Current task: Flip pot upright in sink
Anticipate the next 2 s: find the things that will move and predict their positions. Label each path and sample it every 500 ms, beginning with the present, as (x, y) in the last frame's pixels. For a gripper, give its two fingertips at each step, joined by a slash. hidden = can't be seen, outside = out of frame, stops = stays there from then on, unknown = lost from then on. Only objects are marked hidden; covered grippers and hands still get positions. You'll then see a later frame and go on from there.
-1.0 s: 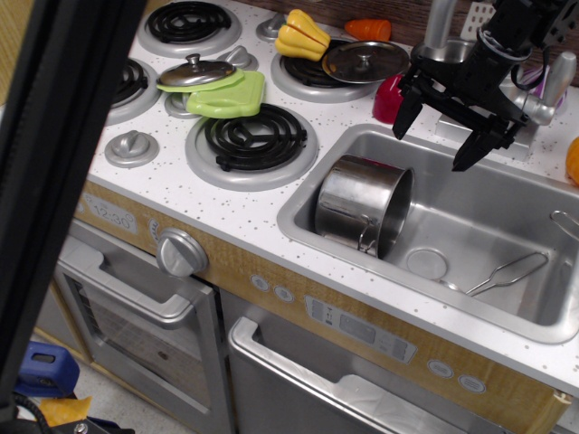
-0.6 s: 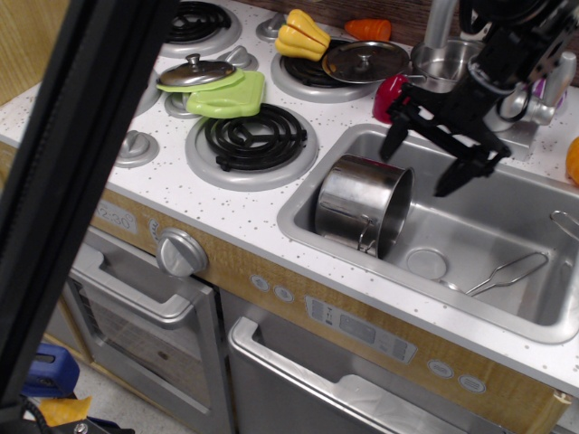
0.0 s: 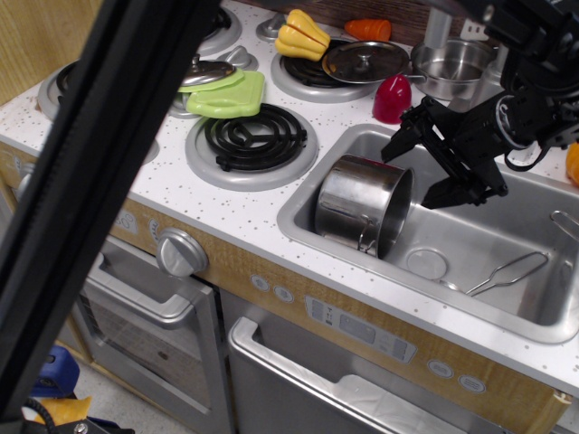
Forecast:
stainless steel pot: (365, 207) (364, 207) (362, 206) (387, 209) (394, 216)
black robot gripper: (384, 160)/(424, 205) (360, 161)/(392, 204) (354, 167)/(379, 191) (350, 179)/(374, 188) (343, 193)/(364, 195)

